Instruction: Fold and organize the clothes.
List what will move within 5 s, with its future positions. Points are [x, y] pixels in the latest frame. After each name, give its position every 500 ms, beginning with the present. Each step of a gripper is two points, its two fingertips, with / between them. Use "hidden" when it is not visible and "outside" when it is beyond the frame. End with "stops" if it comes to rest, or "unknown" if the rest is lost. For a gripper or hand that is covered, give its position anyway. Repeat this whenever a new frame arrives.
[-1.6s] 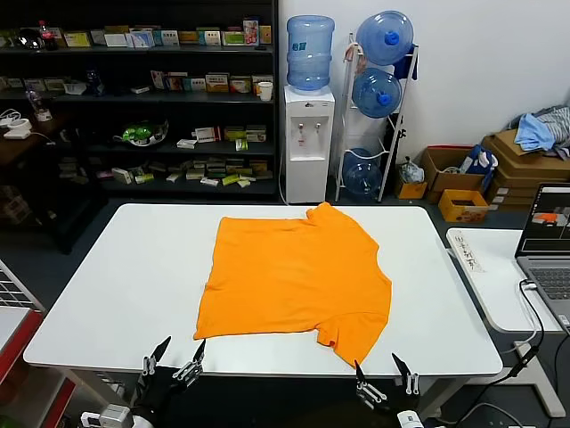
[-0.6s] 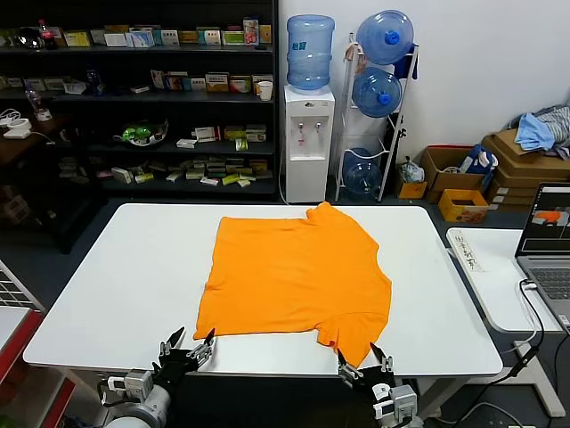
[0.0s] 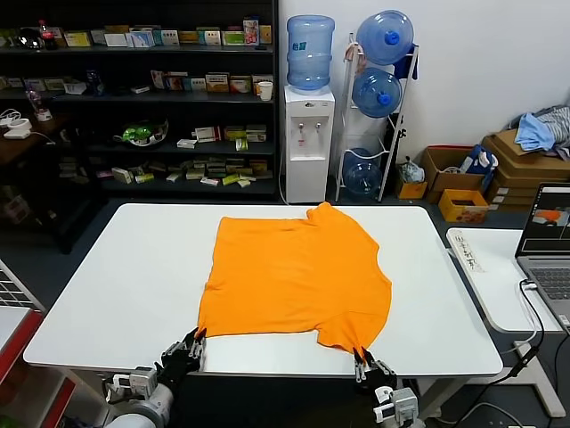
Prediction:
orange T-shirt: [297, 277] [298, 288] [299, 299] [300, 283] [301, 276] [301, 275] [302, 276] [302, 276] [302, 276] [301, 281] [299, 294]
robot's left gripper: [197, 324]/[207, 325] [194, 330]/[196, 330] [191, 336]/[193, 336] [202, 296]/[204, 296] [210, 275]/[211, 275] [200, 270]/[216, 271] [194, 295]/[225, 297] [194, 302]/[224, 304] [194, 305]/[221, 306] [207, 305]/[216, 305] [201, 304]/[203, 304]
robot's right gripper: [364, 348]/[359, 348] [377, 356]/[374, 356] [388, 348]/[384, 348] [381, 293]/[378, 294] [373, 270]/[368, 270] [387, 270]/[363, 275] [409, 308]/[376, 314] [411, 313]/[378, 318] [401, 313]/[380, 315] [396, 314]/[394, 315] [405, 323]/[402, 323]

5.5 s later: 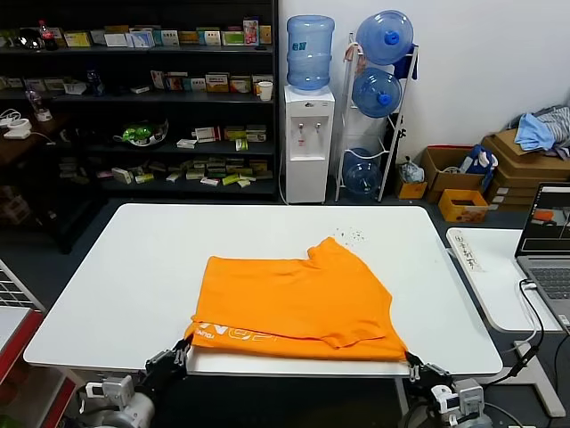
orange T-shirt: [297, 307] [297, 310] [297, 310] [297, 310] [297, 310] [297, 310] [296, 312] [295, 313] [294, 316] [294, 325] [296, 329]
robot's left gripper: [191, 330]/[194, 330] [173, 308]/[194, 309] [184, 257]/[213, 256] [195, 251]/[222, 250] [201, 253]/[227, 252] [205, 253]/[224, 253] [213, 255]/[217, 255] [210, 249]/[212, 249] [206, 257]/[207, 257] [210, 276]/[212, 276] [201, 283]/[214, 286]
robot's right gripper: [411, 351]/[407, 352] [415, 289]/[391, 293] [380, 234]/[350, 235] [362, 240]/[334, 241] [362, 249]/[336, 252] [354, 252]/[341, 253] [351, 251]/[348, 251] [355, 247]/[353, 247] [367, 266]/[365, 266] [373, 286]/[371, 287] [393, 291]/[373, 295]

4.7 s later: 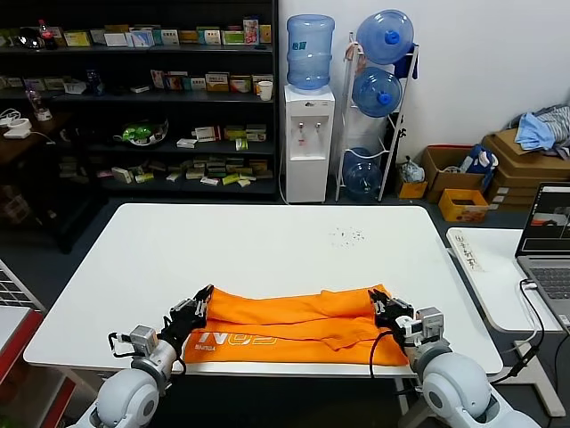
orange T-shirt: [295, 328] [297, 329] [297, 329] [297, 329] [298, 329] [278, 327] [214, 323] [184, 318] [203, 320] [215, 321] [216, 322]
robot's left gripper: [211, 281]/[214, 282] [194, 286]/[215, 289] [187, 309]/[218, 310] [187, 314]/[215, 314] [200, 317]/[208, 316] [196, 306]/[198, 306] [125, 288]/[128, 289] [99, 277]/[102, 278] [175, 290]/[178, 290] [224, 285]/[226, 284] [235, 289]/[242, 288]
robot's right gripper: [379, 290]/[372, 291] [405, 292]/[377, 296] [425, 300]/[388, 304] [431, 303]/[393, 306] [433, 302]/[395, 304] [429, 300]/[392, 302] [414, 291]/[378, 294] [411, 291]/[376, 293] [415, 301]/[380, 301] [414, 306]/[379, 304] [412, 307]/[378, 305]

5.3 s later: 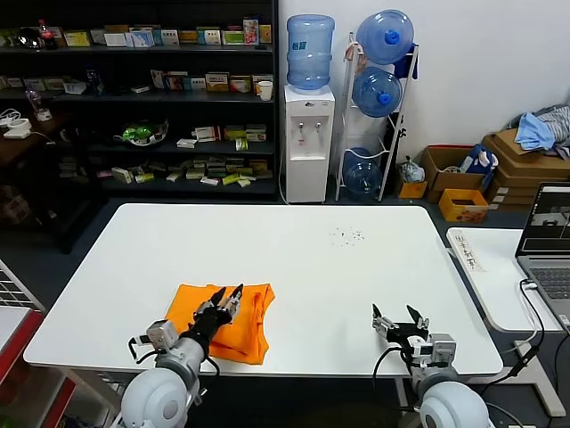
orange T-shirt: [216, 323] [216, 323] [216, 323] [217, 322] [217, 321] [215, 319] [181, 307] [123, 292] [130, 292] [194, 297] [258, 301]
robot's left gripper: [227, 285]/[244, 282] [163, 286]/[194, 285] [152, 298]/[181, 299] [159, 303]/[184, 304] [172, 303]/[181, 303] [185, 290]/[187, 290] [153, 271]/[155, 272] [86, 255]/[89, 255] [88, 251]/[91, 252] [219, 277]/[221, 276] [300, 277]/[302, 277]
robot's right gripper: [411, 306]/[376, 304] [408, 305]/[374, 303] [410, 305]/[376, 303] [411, 305]/[377, 303] [412, 305]/[377, 303] [411, 304]/[377, 302] [403, 300]/[369, 299] [398, 298]/[365, 297] [401, 299]/[367, 298] [423, 303]/[387, 299] [435, 307]/[399, 302]

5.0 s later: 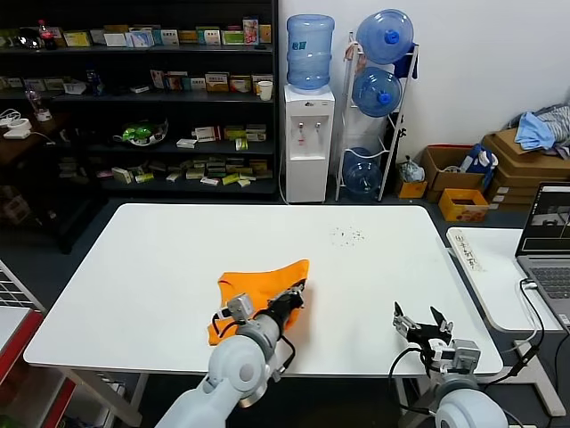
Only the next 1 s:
orange T-shirt: [258, 301] [274, 305] [287, 308]
robot's left gripper: [300, 277]/[302, 277] [317, 276]/[325, 274] [239, 270]/[265, 270]
robot's right gripper: [435, 307]/[399, 302] [441, 295]/[405, 291] [449, 285]/[410, 287]

